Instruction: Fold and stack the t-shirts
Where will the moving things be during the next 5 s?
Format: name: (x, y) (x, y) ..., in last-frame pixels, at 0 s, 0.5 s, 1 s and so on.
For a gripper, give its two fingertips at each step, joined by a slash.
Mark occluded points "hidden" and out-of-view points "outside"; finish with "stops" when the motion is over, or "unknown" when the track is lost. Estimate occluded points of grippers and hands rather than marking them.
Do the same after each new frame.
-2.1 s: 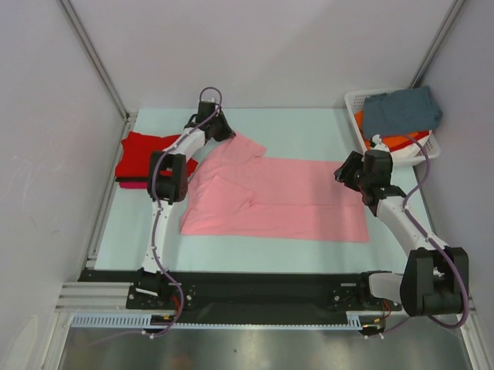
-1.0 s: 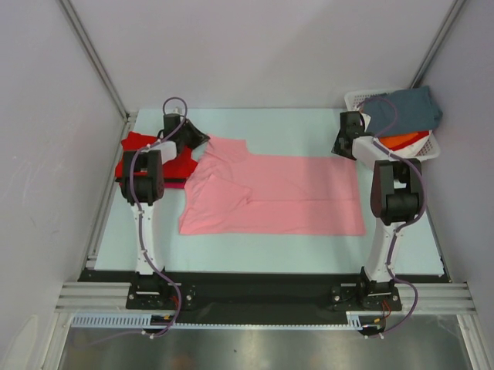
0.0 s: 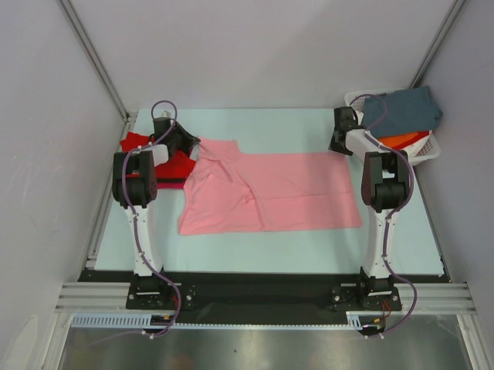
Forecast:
pink t-shirt: (264, 189) (264, 189) (265, 189) (266, 189) (266, 188) (266, 189) (266, 193) (267, 197) (267, 199) stops
robot's left gripper: (198, 140)/(198, 140) (199, 139)/(199, 139) (211, 133)/(211, 133) (215, 133)/(215, 133) (213, 125)/(213, 125) (210, 135)/(210, 135) (205, 141)/(205, 141) (199, 151)/(199, 151) (198, 171)/(198, 171) (193, 190)/(193, 190) (188, 207)/(200, 203)
robot's right gripper: (338, 150)/(347, 153) (344, 152)/(344, 152) (346, 154)/(346, 154) (354, 150)/(354, 150) (351, 150)/(351, 150) (351, 160)/(351, 160) (359, 163)/(359, 163) (359, 169)/(359, 169) (358, 182)/(358, 182) (355, 187)/(361, 192) (329, 178)/(342, 184)

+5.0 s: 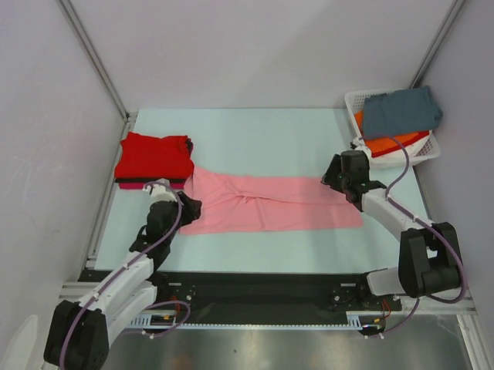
robot's left gripper: (188, 206)/(200, 202) (193, 178)/(207, 171) (187, 178)/(200, 172) (183, 178)/(197, 171) (187, 182)/(200, 175) (191, 196)/(204, 190) (194, 201)/(203, 197) (196, 198)/(196, 198) (197, 195)/(197, 195) (197, 207)/(197, 207) (201, 209)/(201, 209)
robot's right gripper: (323, 177)/(336, 183) (252, 176)/(260, 177) (227, 176)/(234, 177) (227, 185)/(228, 185) (230, 196)/(230, 196) (234, 201)/(234, 201) (233, 201)/(233, 201) (233, 201)/(233, 201) (236, 206)/(236, 206) (238, 209)/(238, 209) (238, 209)/(238, 209)

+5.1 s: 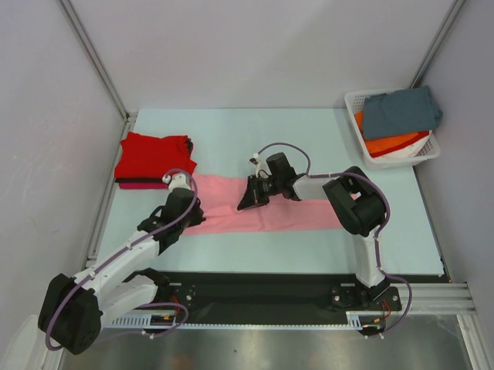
pink t-shirt: (269, 203) (269, 203) (269, 203) (269, 203) (269, 203) (269, 203) (269, 203) (269, 203) (270, 202) (279, 184) (290, 167)
robot's left gripper: (201, 211)/(201, 211) (202, 220)/(202, 220) (204, 222)/(204, 222) (195, 227)/(209, 224) (205, 210)/(218, 206) (181, 208)/(194, 200) (178, 220)/(189, 211) (176, 220)/(188, 210) (175, 221)/(187, 211) (190, 221)/(204, 214) (252, 225)/(267, 223)
robot's right gripper: (238, 209)/(238, 209) (242, 209)/(242, 209) (244, 209)/(245, 209) (246, 212)/(249, 212) (249, 204)/(253, 204) (259, 187)/(265, 187) (230, 168)/(239, 166) (217, 178)/(224, 177) (221, 185)/(221, 185) (249, 146)/(249, 146) (287, 119)/(287, 119)

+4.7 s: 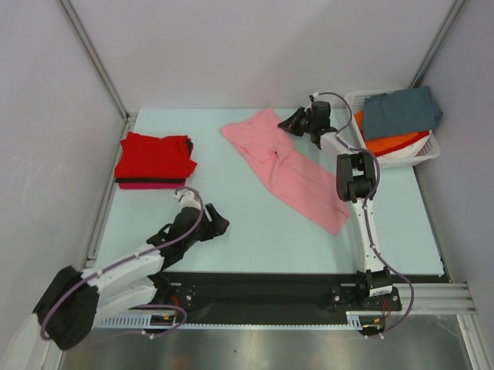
pink t-shirt: (288, 169) (293, 166) (294, 165) (295, 165) (292, 167) (281, 182) (271, 192) (267, 194) (266, 194) (266, 194) (262, 190)
robot's left gripper: (213, 226)/(228, 222) (275, 223)/(290, 220) (309, 217)/(320, 211) (315, 213)/(318, 212) (304, 215)/(304, 215) (269, 240)/(269, 240) (245, 244)/(245, 244) (226, 247)/(240, 242) (229, 189)/(243, 181) (242, 154)/(250, 148) (239, 131)/(241, 129)
robot's right gripper: (278, 127)/(278, 127) (289, 121)/(289, 121) (293, 126)/(293, 126) (294, 126)/(294, 126) (296, 124)/(296, 124) (296, 127)/(296, 127) (292, 135)/(300, 142) (292, 123)/(299, 129) (296, 128)/(302, 132) (291, 129)/(293, 130) (290, 124)/(290, 125)

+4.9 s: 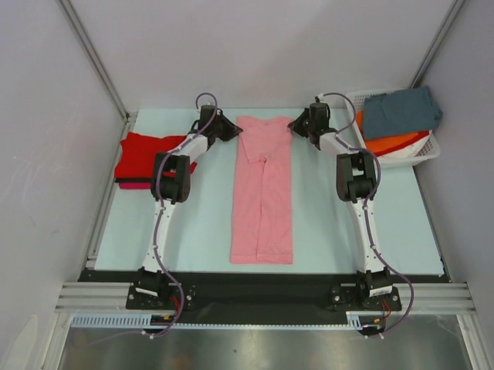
pink t-shirt: (262, 190) (262, 189) (262, 189) (262, 189) (262, 189) (262, 189) (262, 187) (263, 175) (263, 167) (263, 163) (263, 162)
robot's left gripper: (241, 131)/(241, 131) (229, 136)/(239, 125) (208, 195)/(222, 187) (210, 240)/(224, 236) (221, 249)/(232, 246) (226, 255)/(231, 254) (229, 256)/(229, 256) (233, 222)/(233, 222) (235, 187)/(235, 187) (235, 171)/(235, 171) (232, 165)/(243, 155)
robot's right gripper: (290, 126)/(290, 126) (289, 124)/(296, 130) (290, 184)/(298, 188) (291, 242)/(299, 243) (283, 253)/(289, 254) (290, 259)/(290, 259) (292, 256)/(292, 256) (299, 221)/(299, 221) (294, 183)/(294, 183) (292, 165)/(292, 165) (285, 158)/(302, 167)

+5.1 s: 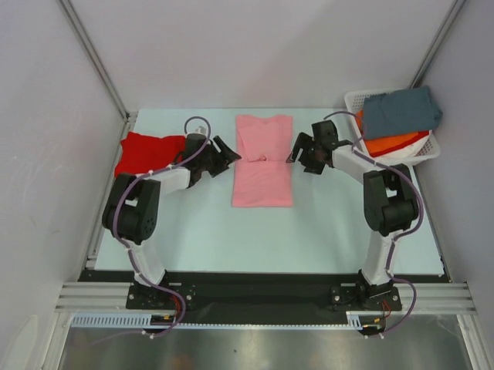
pink t-shirt: (263, 162) (263, 162) (263, 162) (263, 162) (262, 163) (261, 172) (262, 168) (262, 166) (261, 162) stops
robot's left gripper: (228, 167)/(240, 157) (223, 200)/(235, 194) (227, 203)/(238, 198) (230, 204)/(237, 201) (235, 205)/(235, 205) (228, 205)/(228, 205) (226, 189)/(226, 189) (230, 153)/(230, 153) (231, 141)/(239, 134) (223, 154)/(236, 144) (234, 147)/(244, 141)
robot's right gripper: (287, 162)/(304, 170) (287, 197)/(295, 200) (287, 202)/(293, 204) (289, 204)/(289, 204) (288, 204)/(288, 204) (290, 209)/(290, 209) (293, 185)/(293, 185) (291, 155)/(291, 155) (289, 137)/(296, 143) (292, 144)/(301, 150) (290, 143)/(296, 147)

